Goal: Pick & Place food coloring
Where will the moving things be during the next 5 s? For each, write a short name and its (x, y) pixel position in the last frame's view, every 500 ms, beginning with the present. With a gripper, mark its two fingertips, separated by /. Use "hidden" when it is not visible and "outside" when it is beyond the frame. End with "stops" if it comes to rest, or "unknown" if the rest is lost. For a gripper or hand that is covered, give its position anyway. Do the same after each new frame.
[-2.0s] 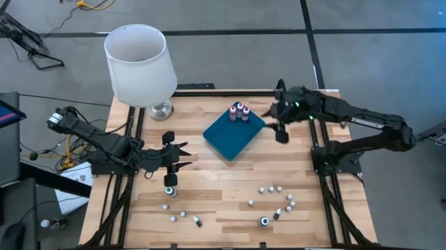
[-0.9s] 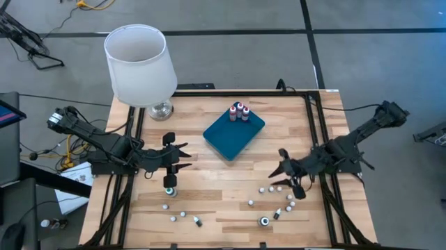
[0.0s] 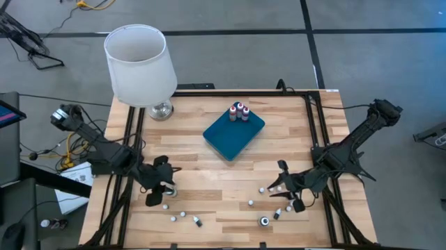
green food coloring bottle: (171, 192) (171, 192) (171, 192) (171, 192) (172, 191) (178, 189) (199, 172) (210, 145) (223, 130) (227, 122) (227, 117)
robot's left gripper: (174, 184)/(173, 190) (169, 185)/(169, 191) (171, 186)/(170, 192) (170, 187)/(169, 193) (169, 188)/(169, 191) (176, 184)/(175, 186) (193, 167)/(193, 169) (204, 141)/(204, 143) (221, 125)/(221, 127) (227, 116)/(228, 118) (225, 112)/(226, 114)

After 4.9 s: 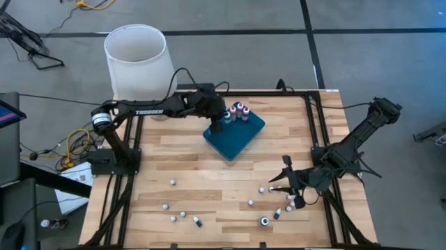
robot's left gripper: (227, 112)/(227, 114) (226, 112)/(226, 114) (226, 112)/(226, 114) (227, 112)/(227, 114) (225, 110)/(227, 115) (222, 108)/(223, 114) (216, 136)/(215, 143) (217, 153)/(215, 161) stops
robot's right gripper: (271, 189)/(269, 183) (271, 189)/(269, 183) (271, 189)/(269, 183) (271, 190)/(270, 183) (271, 190)/(270, 183) (271, 189)/(270, 183) (273, 208)/(270, 202) (270, 220)/(267, 214) (268, 224)/(264, 218) stops

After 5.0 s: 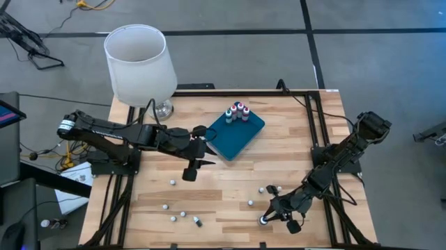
robot's right gripper: (266, 221)/(264, 218) (265, 219)/(265, 219) (265, 220)/(265, 219) (264, 219)/(264, 218) (268, 214)/(266, 209) (274, 227)/(270, 220) (270, 226)/(266, 217) (268, 229)/(262, 219) (267, 229)/(261, 220) stops

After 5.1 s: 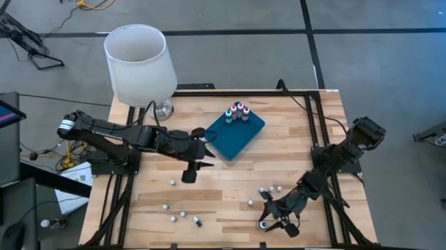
blue food coloring bottle: (262, 224) (262, 225) (263, 227) (261, 223) (256, 212) (245, 161) (250, 125) (250, 120) stops
robot's left gripper: (215, 157)/(214, 165) (215, 158)/(214, 165) (215, 157)/(214, 165) (215, 157)/(214, 165) (213, 154)/(212, 162) (209, 151)/(208, 158) (209, 148)/(208, 156) (209, 145)/(208, 153) stops
robot's right gripper: (265, 231)/(259, 222) (264, 229)/(260, 223) (263, 227)/(261, 224) (263, 226)/(261, 224) (256, 211)/(255, 209) (248, 158)/(248, 156) (250, 121)/(251, 119) (249, 116)/(249, 114) (250, 112)/(251, 111) stops

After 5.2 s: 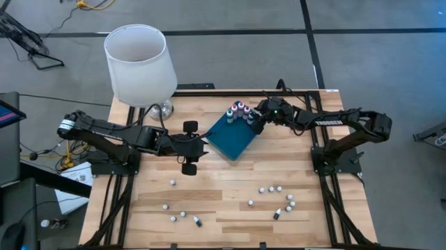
robot's left gripper: (208, 144)/(208, 151) (208, 144)/(208, 151) (208, 144)/(208, 151) (208, 144)/(208, 151) (203, 150)/(202, 157) (184, 168)/(184, 175) (175, 176)/(175, 183) stops
robot's right gripper: (250, 113)/(254, 109) (251, 116)/(254, 111) (252, 114)/(255, 109) (251, 114)/(256, 107) (253, 113)/(258, 104) (262, 148)/(261, 136) (267, 174)/(263, 161) stops

